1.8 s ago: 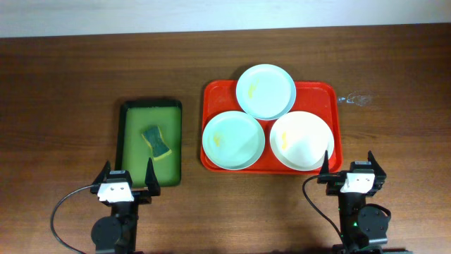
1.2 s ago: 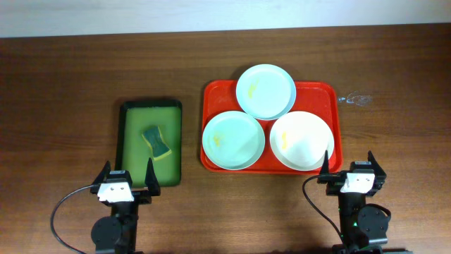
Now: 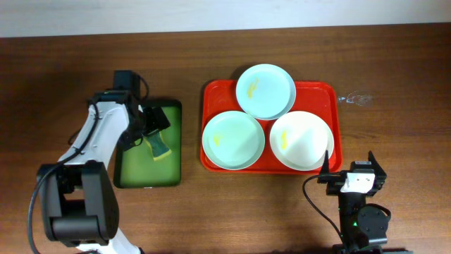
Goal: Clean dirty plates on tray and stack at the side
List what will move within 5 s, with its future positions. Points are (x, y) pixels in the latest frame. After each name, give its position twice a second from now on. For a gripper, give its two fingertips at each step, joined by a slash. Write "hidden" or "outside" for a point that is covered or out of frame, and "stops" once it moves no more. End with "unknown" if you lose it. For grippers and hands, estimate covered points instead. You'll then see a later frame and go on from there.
green and yellow sponge: (156, 143) (153, 136) (164, 133) (233, 146) hidden (224, 146) (229, 142) (231, 142) (233, 143) (214, 139) (166, 134)
pale green plate: (233, 140) (233, 140) (233, 140) (233, 140) (233, 140) (233, 140) (235, 140) (235, 140) (235, 140) (242, 138) (257, 128)
robot's left gripper: (134, 143)/(164, 126) (156, 143)/(157, 143) (151, 135)/(151, 135) (234, 133)/(234, 133) (233, 133)/(233, 133) (223, 134)/(223, 134) (223, 136)/(223, 136) (227, 131)/(238, 129) (215, 135)/(215, 135) (209, 135)/(209, 135) (154, 127)/(154, 127)
robot's right gripper: (328, 150)/(369, 150) (328, 150)/(369, 150) (328, 150)/(369, 150) (328, 150)/(369, 150) (293, 161)/(328, 144) (274, 115)/(290, 115) (256, 129)/(265, 127) (263, 132)/(263, 132) (263, 133)/(263, 133) (264, 134)/(264, 134) (278, 110)/(278, 110)

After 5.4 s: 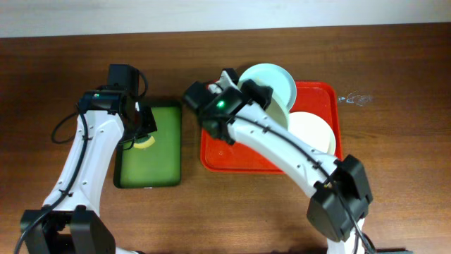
green and yellow sponge: (144, 140) (144, 140) (144, 138) (144, 138) (178, 130) (212, 121) (240, 115) (242, 117) (184, 131) (148, 141) (142, 144)
pale green plate: (264, 111) (356, 75) (375, 97) stops
light blue plate: (267, 91) (267, 91) (267, 91) (257, 90) (254, 100) (251, 111) (248, 120) (245, 121) (238, 121) (244, 118) (266, 92)
robot's left gripper: (141, 132)/(141, 132) (141, 131)/(141, 131) (141, 129)/(141, 129) (141, 129)/(141, 129) (162, 126)/(162, 126) (223, 123)/(223, 123) (244, 120)/(244, 120) (246, 113)/(246, 113) (198, 105)/(198, 105) (136, 138)/(136, 138) (136, 136)/(136, 136)
robot's right gripper: (265, 89)/(265, 89) (389, 80)/(389, 80) (362, 67)/(388, 82) (283, 101)/(291, 103) (264, 111)/(264, 111) (275, 117)/(275, 117) (278, 117)/(278, 117) (275, 118)/(275, 118) (282, 99)/(283, 98) (262, 121)/(263, 121) (265, 71)/(265, 71)

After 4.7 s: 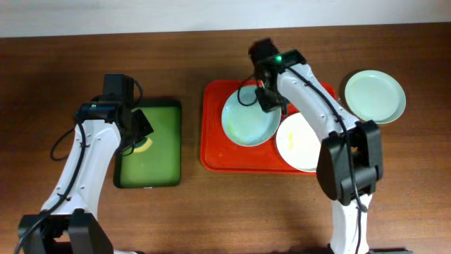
green and yellow sponge: (142, 144) (142, 144) (142, 142) (142, 140) (142, 140) (142, 140) (168, 145) (202, 134) (230, 141) (234, 143) (188, 147)
light blue plate: (251, 116) (292, 82) (375, 78) (375, 96) stops
white plate: (308, 142) (308, 142) (308, 142) (306, 142) (296, 141) (285, 141) (268, 139) (249, 140) (243, 138) stops
robot's left gripper: (136, 137)/(136, 137) (136, 136)/(136, 136) (137, 134)/(137, 134) (137, 132)/(137, 132) (137, 132)/(137, 132) (137, 132)/(137, 132) (154, 150)/(154, 150) (182, 135)/(182, 135) (236, 139)/(236, 139) (233, 132)/(233, 132) (210, 123)/(210, 123)
robot's right gripper: (277, 107)/(277, 107) (267, 74)/(267, 74) (421, 95)/(421, 95) (318, 104)/(346, 101) (312, 133)/(329, 131) (315, 147)/(318, 148) (291, 143)/(291, 143) (275, 138)/(276, 138) stops

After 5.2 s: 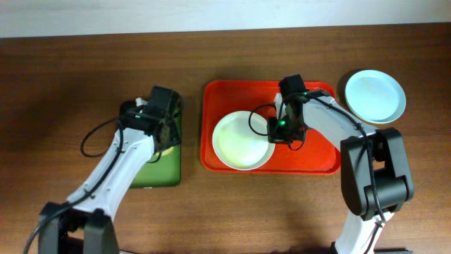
green and yellow sponge: (165, 148) (155, 155) (155, 155) (155, 155) (155, 155) (155, 155) (155, 155) (155, 155) (154, 151) stops
white plate: (244, 140) hidden (334, 89) (371, 90) (376, 95) stops
robot's left gripper: (161, 137)/(161, 137) (138, 146)/(169, 134) (137, 147)/(169, 134) (137, 147)/(169, 134) (137, 146)/(169, 133) (137, 146)/(170, 133) (138, 146)/(170, 133) (138, 145)/(170, 133) (119, 152)/(156, 144) (106, 154)/(148, 154) (106, 162)/(146, 158)
robot's right gripper: (274, 142)/(275, 142) (294, 98)/(294, 98) (316, 89)/(316, 89) (401, 93)/(425, 113) (370, 146)/(404, 170) (310, 170)/(348, 162) (312, 153)/(348, 148) stops

